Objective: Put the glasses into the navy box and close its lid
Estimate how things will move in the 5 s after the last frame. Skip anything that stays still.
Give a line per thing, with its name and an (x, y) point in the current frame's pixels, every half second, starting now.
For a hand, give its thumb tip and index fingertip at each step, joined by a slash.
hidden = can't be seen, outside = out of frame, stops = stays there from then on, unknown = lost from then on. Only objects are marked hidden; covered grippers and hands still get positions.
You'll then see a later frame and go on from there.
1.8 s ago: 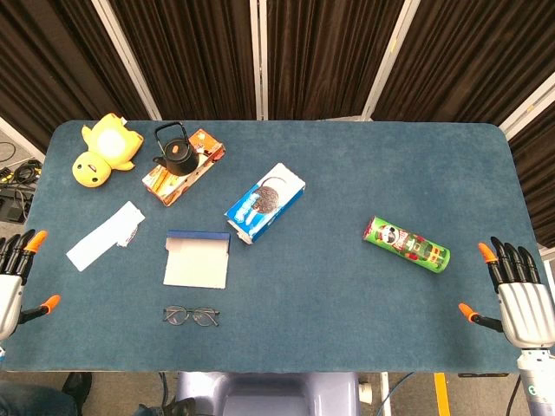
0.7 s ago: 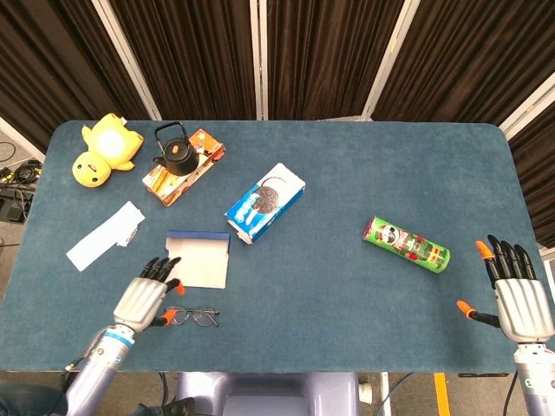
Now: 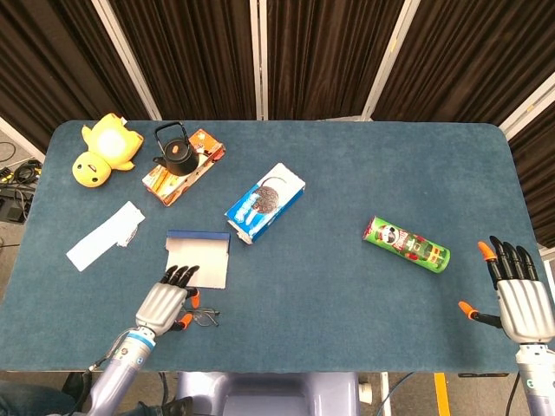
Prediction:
thin-framed glasses: (192, 316) (192, 316) (192, 310) (195, 276) (200, 255) (203, 249) stops
left robot hand: (190, 315)/(196, 306) (193, 315)/(196, 310) (191, 309)/(193, 304) (194, 275)/(197, 271) (200, 254)/(202, 250) (203, 254)/(211, 219) (214, 258)/(227, 203) (233, 249)/(245, 193) (219, 243)/(228, 189) (206, 253)/(219, 198) (192, 257)/(205, 204)

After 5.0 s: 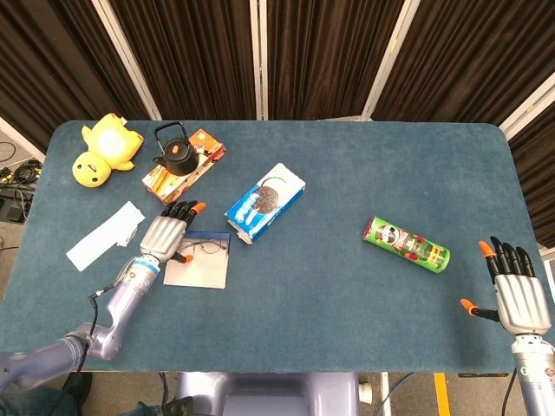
thin-framed glasses: (199, 246) (201, 244) (201, 244) (201, 244) (201, 244) (201, 244) (201, 244) (202, 243) (206, 234) (207, 231) (206, 240)
navy glasses box: (197, 259) (197, 259) (197, 259) (197, 259) (197, 259) (197, 259) (197, 259) (197, 257) (200, 245) (201, 241) (200, 247)
left robot hand: (192, 257)/(205, 204) (193, 247)/(206, 194) (187, 269)/(204, 220) (183, 287)/(203, 242) (188, 289)/(208, 245) (189, 288)/(207, 243) (189, 288)/(207, 244) (188, 286)/(206, 243) (189, 270)/(206, 236) (192, 263)/(208, 236) (193, 268)/(203, 252)

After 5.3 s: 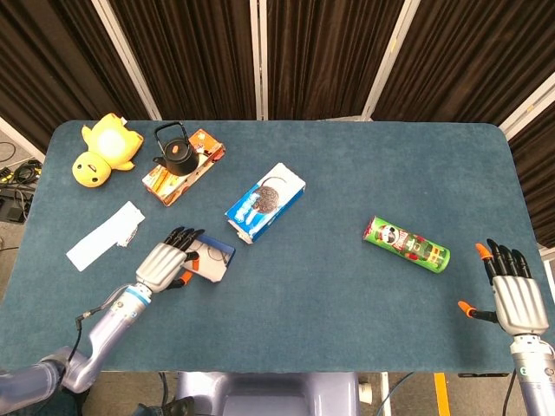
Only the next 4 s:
thin-framed glasses: (205, 250) (199, 270) hidden hidden hidden hidden hidden hidden hidden
navy glasses box: (199, 255) (195, 272) stops
left robot hand: (191, 272)/(196, 268) (184, 286)/(190, 281) (193, 276)/(201, 263) (193, 279)/(212, 236) (181, 279)/(201, 223) (177, 287)/(198, 239) (188, 283)/(205, 254) (177, 278)/(197, 231) (145, 257)/(152, 197)

